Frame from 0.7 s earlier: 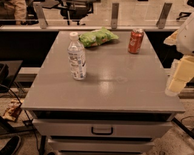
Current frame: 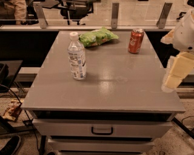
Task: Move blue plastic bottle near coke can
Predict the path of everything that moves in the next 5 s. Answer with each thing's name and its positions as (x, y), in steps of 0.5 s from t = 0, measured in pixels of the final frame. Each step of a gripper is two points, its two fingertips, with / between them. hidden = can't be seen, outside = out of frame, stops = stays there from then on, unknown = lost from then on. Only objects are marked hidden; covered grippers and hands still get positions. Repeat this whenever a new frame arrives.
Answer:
clear plastic water bottle: (77, 57) (77, 57) (77, 57) (77, 57) (77, 57) (77, 57) (77, 57) (79, 55) (82, 53) (87, 49) (97, 41)
robot gripper: (166, 90)/(166, 79) (144, 80)/(144, 71) (122, 74)/(124, 65) (108, 69)/(110, 61) (97, 68)/(99, 60) (87, 68)/(89, 59) (77, 68)/(80, 59) (77, 63)/(80, 56) (78, 59)/(80, 53) (82, 53)/(84, 49) (93, 45)/(94, 41)

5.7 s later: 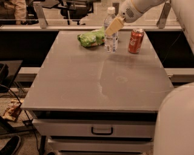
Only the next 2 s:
clear plastic water bottle: (111, 31) (115, 32) (118, 34) (121, 34) (122, 34)
robot gripper: (107, 34)/(107, 30) (111, 35)/(111, 31) (114, 36)/(114, 32) (117, 37)/(117, 32) (119, 37)/(119, 31)

